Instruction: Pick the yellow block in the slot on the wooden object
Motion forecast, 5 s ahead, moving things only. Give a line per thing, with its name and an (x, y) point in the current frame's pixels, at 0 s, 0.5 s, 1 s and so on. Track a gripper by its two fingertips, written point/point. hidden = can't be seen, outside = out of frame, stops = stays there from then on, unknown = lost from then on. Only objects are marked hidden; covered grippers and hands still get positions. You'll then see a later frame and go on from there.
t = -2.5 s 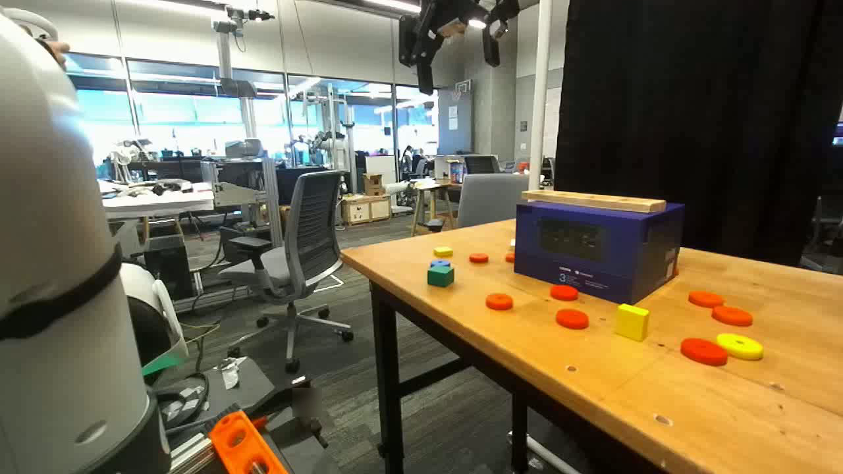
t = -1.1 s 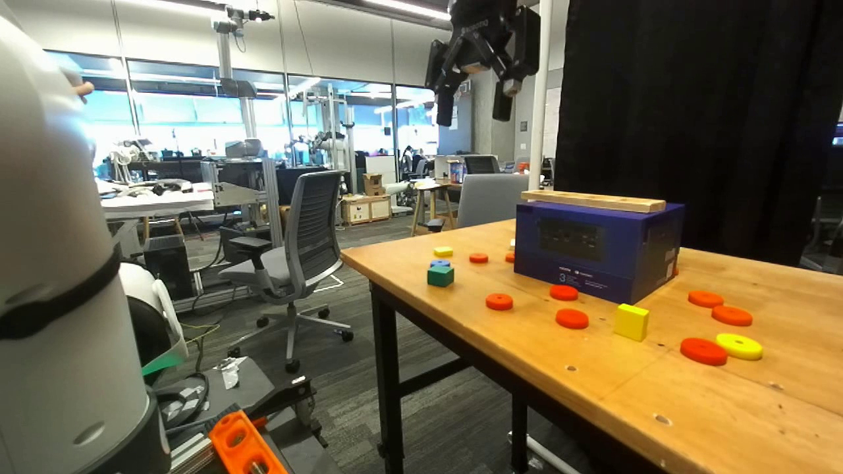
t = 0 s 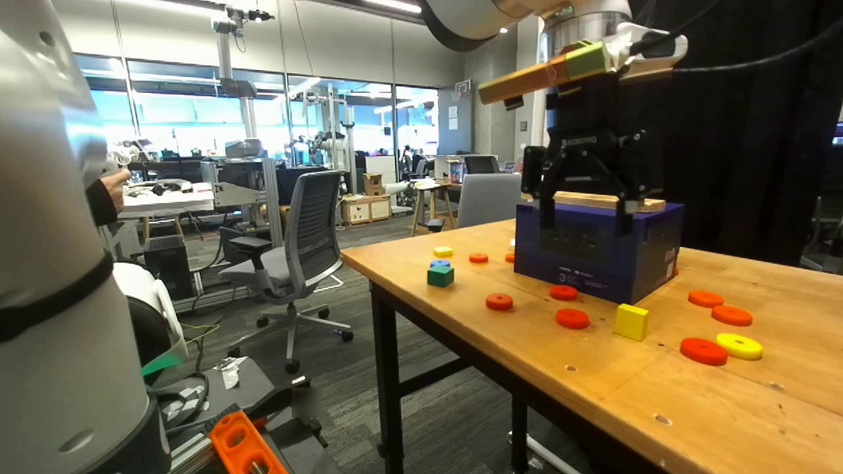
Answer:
yellow rectangular block: (632, 321) (632, 321) (632, 321) (636, 323) (654, 329) (659, 321) (664, 283) (643, 196) (610, 153) (589, 156) (597, 165)
red disc: (703, 352) (703, 352) (703, 352) (701, 350) (691, 342) stops
gripper: (620, 234)/(549, 229) (674, 288)/(591, 274) (696, 316)/(610, 298) (699, 346)/(620, 321) (678, 337)/(646, 326) (676, 335)/(646, 324) (697, 299)/(666, 289) (682, 195)/(654, 192) (627, 147)/(608, 145) (588, 149)/(574, 147) (585, 165)/(573, 164)

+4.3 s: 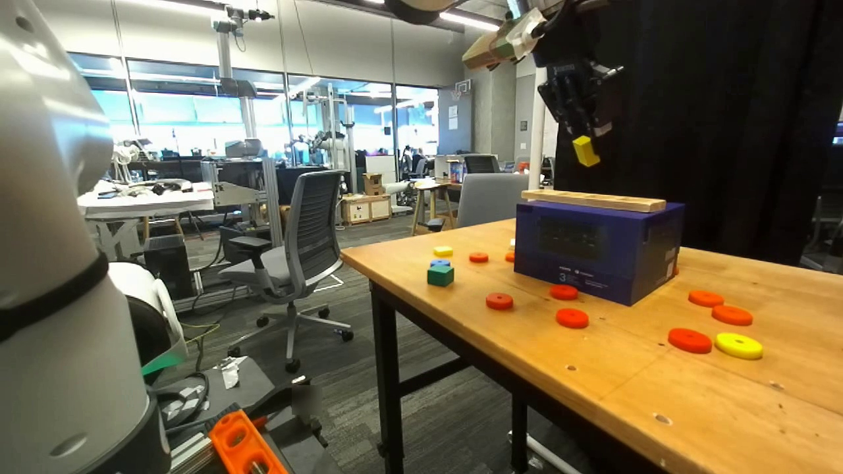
yellow rectangular block: (586, 151) (593, 160) (600, 169) (610, 179) (626, 190) (633, 195) (627, 196) (617, 198) stops
wooden slotted board: (593, 200) (593, 200) (593, 200) (593, 200) (593, 200) (595, 200) (589, 200) (577, 199) stops
gripper: (602, 151)/(586, 149) (583, 154)/(570, 152) (597, 174)/(585, 173) (624, 175)/(611, 174) (642, 188)/(628, 187) (649, 193)/(634, 192) (646, 194)/(624, 194) (651, 191)/(604, 193) (652, 179)/(604, 181) (629, 167)/(583, 172) (614, 167)/(569, 174)

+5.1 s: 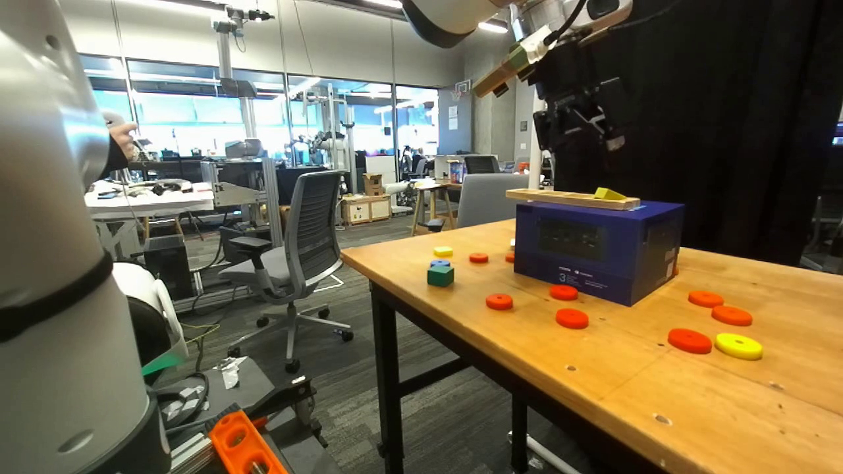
gripper: (615, 168)/(569, 174) (617, 179)/(570, 183) (624, 187)/(576, 190) (642, 204)/(592, 204) (657, 203)/(604, 203) (662, 195)/(608, 196) (663, 200)/(609, 200) (672, 201)/(616, 200) (661, 179)/(606, 183) (596, 135)/(544, 148) (514, 162)/(456, 167)

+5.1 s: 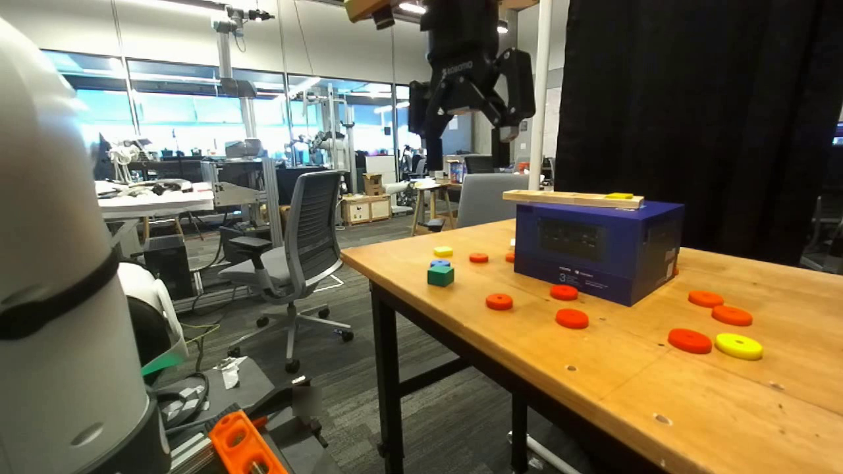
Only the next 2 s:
gripper: (500, 166)/(438, 171) (456, 147)/(382, 152) (415, 116)/(357, 113) (407, 107)/(362, 102) unknown

